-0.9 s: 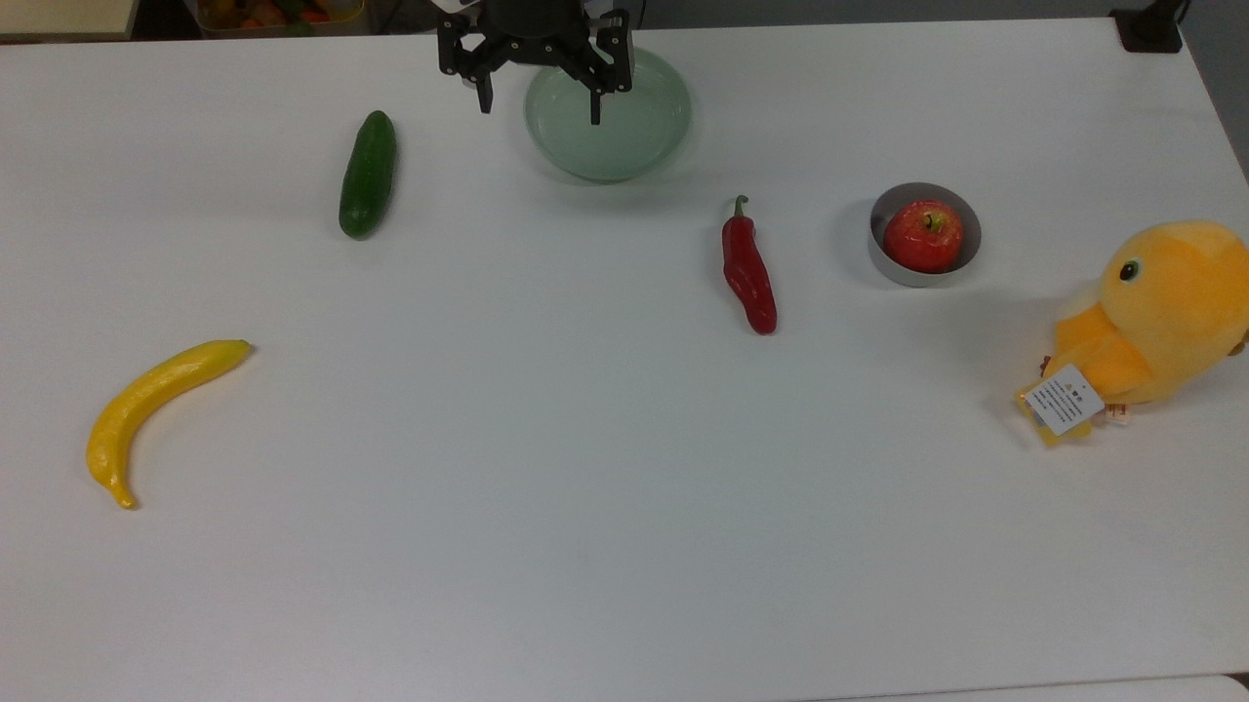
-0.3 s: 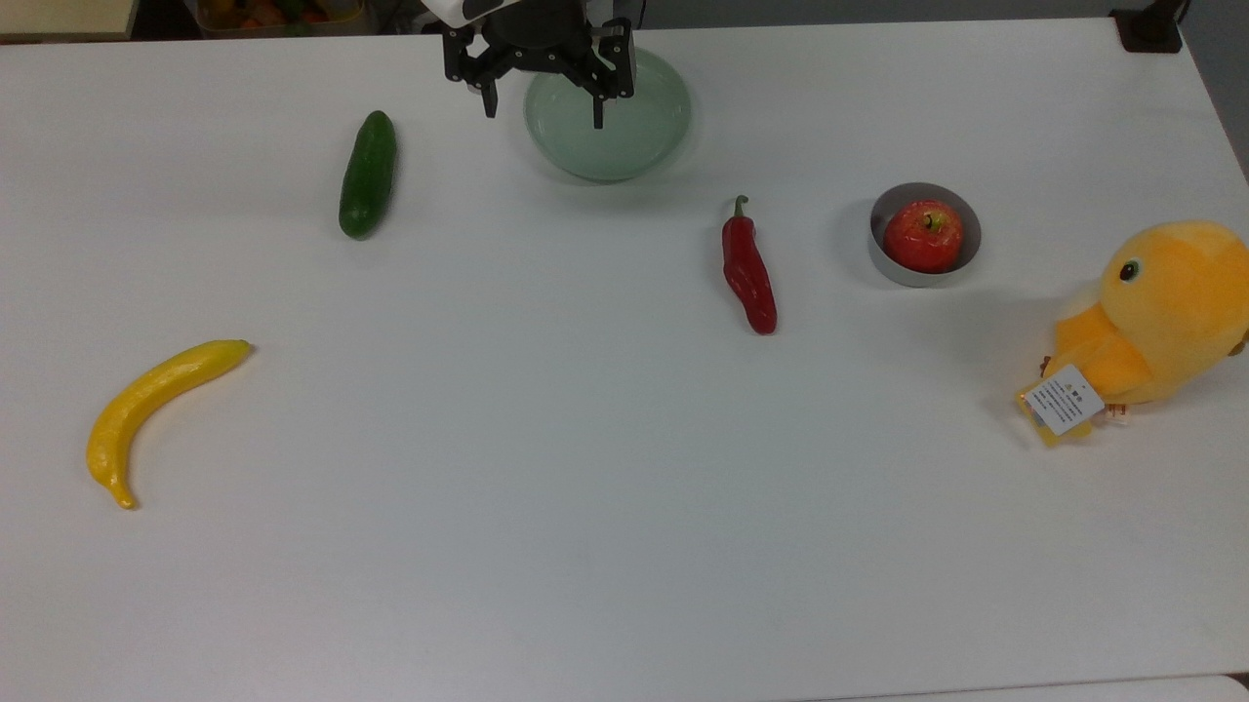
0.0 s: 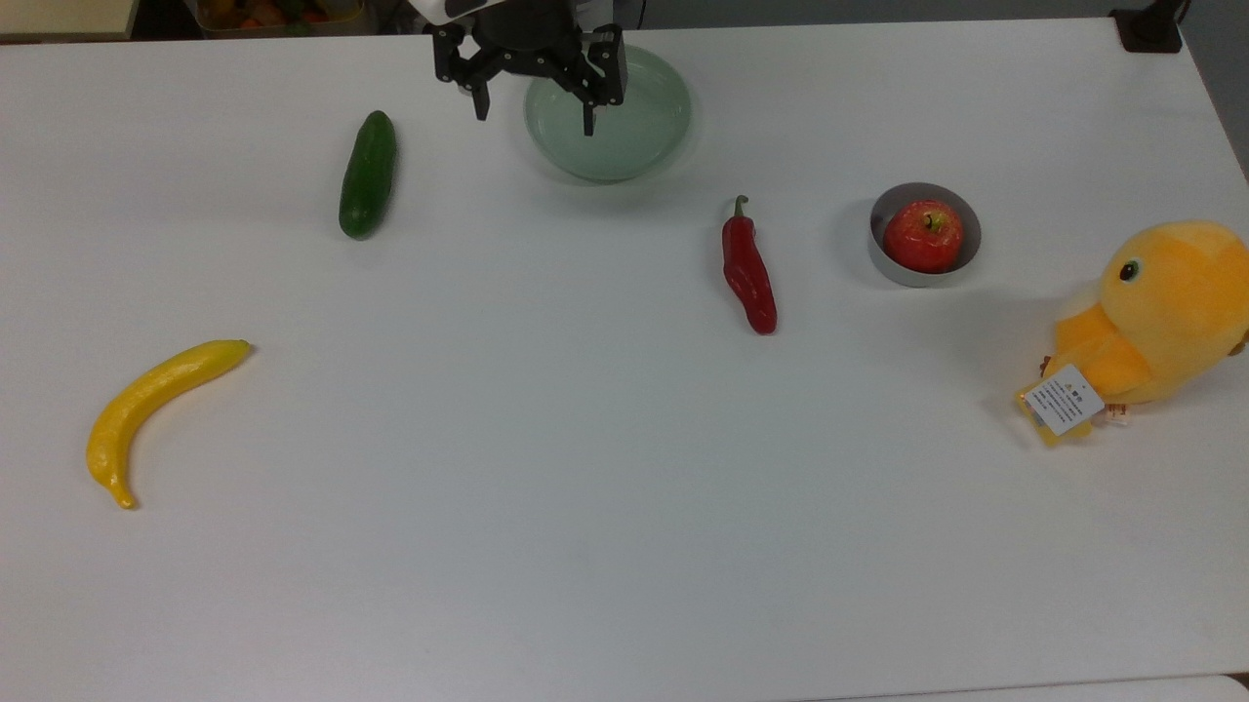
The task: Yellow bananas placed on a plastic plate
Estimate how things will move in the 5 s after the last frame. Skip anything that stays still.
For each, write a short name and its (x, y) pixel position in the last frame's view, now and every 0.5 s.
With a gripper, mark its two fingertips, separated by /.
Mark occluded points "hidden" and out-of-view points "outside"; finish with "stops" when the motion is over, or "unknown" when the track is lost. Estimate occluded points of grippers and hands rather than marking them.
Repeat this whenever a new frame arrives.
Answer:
yellow banana: (148, 402) (148, 402) (148, 402) (148, 402) (148, 402) (148, 402) (148, 402) (148, 402) (146, 402) (127, 394) (220, 373)
gripper: (484, 113)/(583, 126) (363, 185)/(452, 217) (300, 241)/(373, 284) (245, 291)/(300, 345) (200, 304)/(235, 364) (178, 300)/(209, 360) (168, 321)/(198, 382) (170, 333)/(200, 393) (177, 366)/(189, 387) (157, 361)/(170, 382) (238, 337)/(256, 356)

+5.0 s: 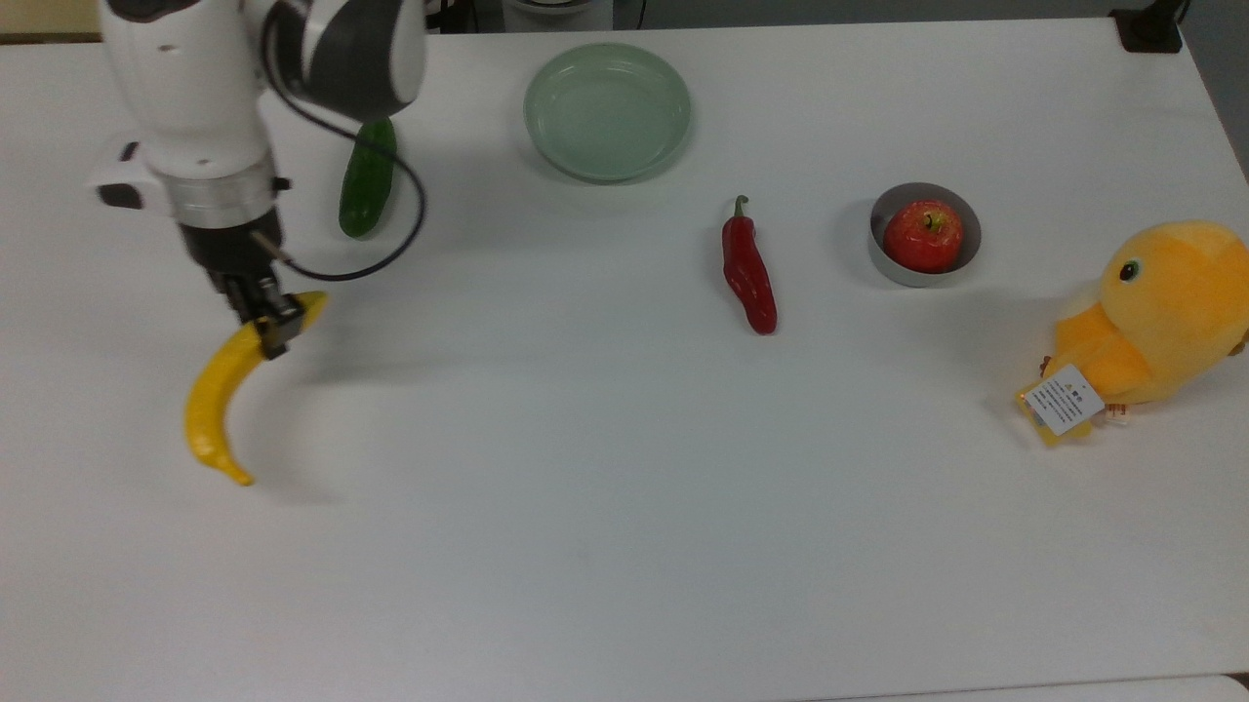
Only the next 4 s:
yellow banana: (232, 371) (468, 280) (580, 163) (614, 87) (613, 85) (583, 107) (570, 117) stops
gripper: (258, 333)/(277, 352) (467, 233)/(493, 246) (561, 106)/(590, 111) (573, 34)/(600, 32) (572, 35)/(600, 28) (549, 43)/(621, 22) (521, 47)/(606, 27) (440, 96)/(539, 100) (406, 114)/(504, 130)

